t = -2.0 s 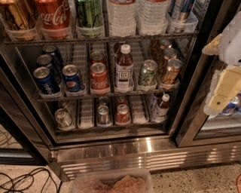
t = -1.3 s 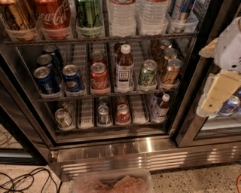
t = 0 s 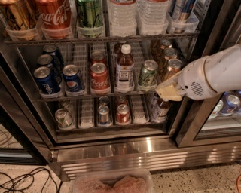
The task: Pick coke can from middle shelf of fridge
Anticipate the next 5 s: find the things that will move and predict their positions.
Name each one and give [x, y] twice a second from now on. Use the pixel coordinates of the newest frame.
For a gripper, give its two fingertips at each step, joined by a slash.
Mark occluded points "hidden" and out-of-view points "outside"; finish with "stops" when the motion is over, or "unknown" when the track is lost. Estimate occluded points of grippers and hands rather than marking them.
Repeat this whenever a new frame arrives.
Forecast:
robot gripper with yellow fingers: [156, 90]/[159, 86] [153, 90]/[157, 86] [141, 93]/[145, 88] [129, 94]/[134, 89] [127, 90]/[129, 85] [119, 90]/[122, 85] [107, 91]/[110, 86] [101, 91]/[105, 85] [103, 90]/[106, 83] [103, 89]/[107, 81] [97, 91]/[106, 80]

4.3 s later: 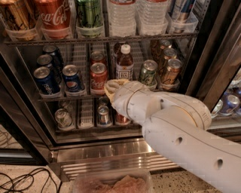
robot gripper with yellow fingers: [105, 89]/[108, 82] [99, 90]/[107, 80] [93, 92]/[106, 79] [89, 93]/[106, 77] [88, 93]/[110, 73] [87, 92]/[111, 69] [85, 89]/[109, 66] [83, 86]/[106, 63] [82, 85]/[106, 62] [85, 82]/[106, 63] [86, 81]/[106, 64]

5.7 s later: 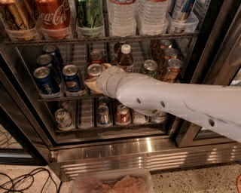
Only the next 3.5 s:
red Coca-Cola can: [97, 78] [97, 78] [97, 79] [95, 80] [96, 83] [97, 87] [95, 92] [95, 96]
red Coca-Cola can: [98, 66] [98, 67] [98, 68] [98, 70] [99, 75] [99, 78] stops
robot gripper with yellow fingers: [85, 81]/[103, 64] [85, 82]/[103, 64] [85, 83]/[103, 63] [83, 86]/[100, 64] [84, 90]/[98, 66] [85, 93]/[98, 67] [83, 98]/[94, 72] [84, 103]/[94, 76]

